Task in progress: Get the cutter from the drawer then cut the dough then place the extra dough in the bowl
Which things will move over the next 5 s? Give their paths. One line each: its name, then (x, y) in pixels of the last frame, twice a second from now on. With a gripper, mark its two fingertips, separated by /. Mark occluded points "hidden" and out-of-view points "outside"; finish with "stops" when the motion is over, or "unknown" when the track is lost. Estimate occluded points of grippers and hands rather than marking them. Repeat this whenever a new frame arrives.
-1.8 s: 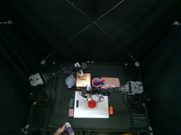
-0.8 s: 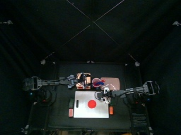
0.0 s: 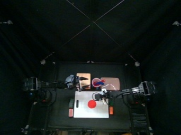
left gripper: (89, 79)/(90, 85) (87, 80)/(89, 86) (87, 80)/(87, 83) (86, 80)/(86, 81) (86, 80)/(86, 81) (86, 80)/(86, 81) (87, 83)/(87, 86) (88, 89)/(88, 93) (89, 95)/(88, 101) (90, 98)/(90, 105) (91, 99)/(90, 106)
right gripper: (99, 100)/(99, 98) (96, 103)/(96, 100) (94, 104)/(94, 101) (92, 104)/(92, 102) (92, 105)/(91, 102) (92, 105)/(91, 102) (93, 105)/(92, 101) (94, 104)/(93, 100) (95, 103)/(94, 99) stops

